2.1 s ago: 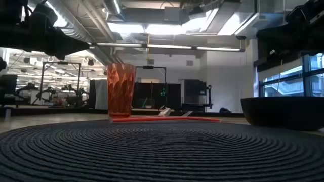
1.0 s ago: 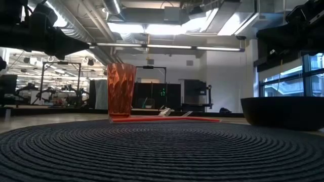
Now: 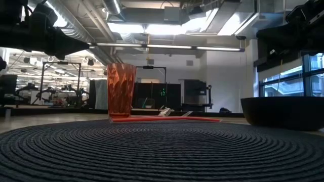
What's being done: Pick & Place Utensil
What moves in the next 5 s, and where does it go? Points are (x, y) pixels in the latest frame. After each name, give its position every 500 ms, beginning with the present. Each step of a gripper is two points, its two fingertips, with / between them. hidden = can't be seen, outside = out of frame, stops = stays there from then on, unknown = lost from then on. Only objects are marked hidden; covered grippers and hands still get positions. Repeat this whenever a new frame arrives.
robot's left gripper: (89, 47)/(89, 47) (89, 47)/(89, 47) (89, 47)/(89, 47) (89, 47)/(89, 47) (89, 47)/(89, 47) (89, 47)/(89, 47) (89, 47)/(89, 47) (89, 47)/(89, 47) (89, 46)/(89, 45) (87, 29)/(87, 28) (84, 32)/(84, 32)
robot's right gripper: (259, 30)/(257, 31) (259, 30)/(257, 31) (259, 30)/(257, 31) (259, 30)/(257, 31) (259, 30)/(257, 31) (259, 30)/(257, 31) (259, 30)/(257, 31) (259, 30)/(257, 31) (259, 28)/(258, 30) (255, 19)/(254, 20) (246, 27)/(246, 27)

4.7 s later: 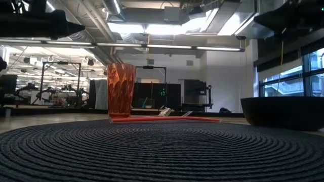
black bowl: (286, 113) (286, 113) (286, 113) (286, 113) (286, 113) (286, 113) (286, 113) (286, 113) (286, 113) (285, 113) (274, 100)
robot's left gripper: (84, 28)/(84, 28) (86, 41)/(86, 41) (85, 28)/(85, 28) (87, 40)/(87, 40) (89, 44)/(89, 44) stops
robot's right gripper: (253, 19)/(253, 19) (235, 35)/(235, 35) (210, 47)/(210, 47) (206, 57)/(206, 57) (223, 57)/(223, 58) (239, 74)/(238, 77) (258, 78)/(254, 83) (266, 91)/(259, 94) (263, 101)/(256, 103) (258, 102)/(255, 103) (250, 94)/(250, 94)

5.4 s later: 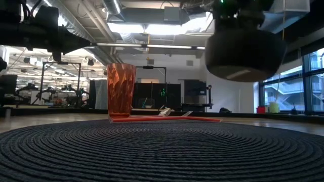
black bowl: (246, 56) (223, 57) (193, 86) (172, 102) (169, 96) (167, 101) (166, 107) stops
robot's right gripper: (231, 62)/(231, 62) (194, 60)/(194, 60) (165, 87)/(165, 87) (155, 93)/(155, 93) (154, 94)/(154, 94) (153, 79)/(150, 82) outside outside outside outside (271, 8)/(271, 8)

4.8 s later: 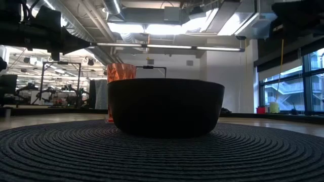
robot's left gripper: (90, 45)/(90, 45) (90, 45)/(90, 45) (90, 45)/(90, 45) (90, 42)/(90, 41) (85, 24)/(85, 24) (104, 5)/(104, 5) (124, 8)/(124, 8) (130, 30)/(130, 30) (137, 44)/(137, 41) (124, 53)/(122, 50) (122, 60)/(120, 58)
robot's right gripper: (274, 3)/(274, 3) (271, 8)/(271, 8) (271, 9)/(271, 9) (268, 17)/(267, 18) (268, 18)/(267, 19) (268, 14)/(267, 15) (268, 14)/(267, 15) (268, 14)/(267, 15) (268, 13)/(268, 14) (268, 16)/(267, 17) (268, 17)/(267, 17)

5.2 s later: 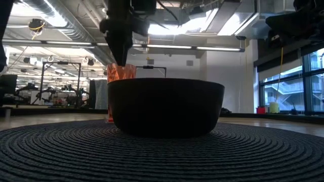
orange faceted tumbler: (120, 90) (120, 90) (122, 86) (127, 65) (133, 31) (128, 49) (159, 56) (197, 61) (214, 73) (217, 76) (218, 83)
robot's left gripper: (123, 67)/(120, 66) (122, 76)/(120, 76) (121, 76)/(121, 76) (126, 51)/(126, 51) (124, 14)/(124, 14) (117, 36)/(117, 36) (152, 39)/(152, 39) (189, 42)/(189, 42) (201, 55)/(201, 55) (204, 56)/(204, 56) (205, 63)/(205, 63)
robot's right gripper: (268, 17)/(267, 18) (268, 18)/(267, 19) (268, 18)/(267, 18) (268, 18)/(267, 18) (268, 21)/(267, 22) (265, 22)/(265, 23) stops

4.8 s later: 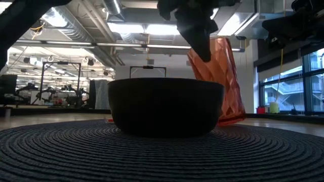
black bowl: (166, 107) (173, 107) (176, 108) stops
orange faceted tumbler: (217, 82) (220, 83) (223, 83) (228, 83) (233, 83) (236, 83) stops
round dark woven placemat: (159, 151) (168, 150) (175, 149) stops
red wrapped straw: (161, 119) (168, 119) stops
robot's left gripper: (205, 60)/(205, 60) (206, 66)/(205, 66) (210, 64)/(207, 65) (214, 55)/(210, 57) (204, 8)/(201, 8) outside outside (95, 22)/(95, 22) (98, 39)/(98, 39) stops

